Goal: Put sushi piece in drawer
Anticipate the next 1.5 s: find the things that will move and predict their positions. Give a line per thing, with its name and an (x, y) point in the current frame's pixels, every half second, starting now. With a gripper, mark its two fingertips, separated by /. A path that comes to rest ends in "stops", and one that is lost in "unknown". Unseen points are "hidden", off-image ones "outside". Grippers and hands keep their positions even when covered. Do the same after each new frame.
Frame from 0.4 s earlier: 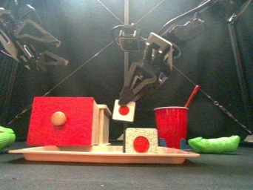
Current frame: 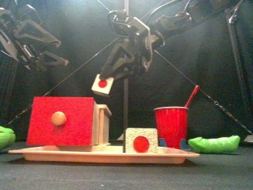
white sushi piece with red center: (103, 85) (81, 78) hidden hidden
robot's right gripper: (103, 74)/(107, 82) (84, 65)/(88, 74) (69, 78)/(77, 89) (65, 78)/(75, 90)

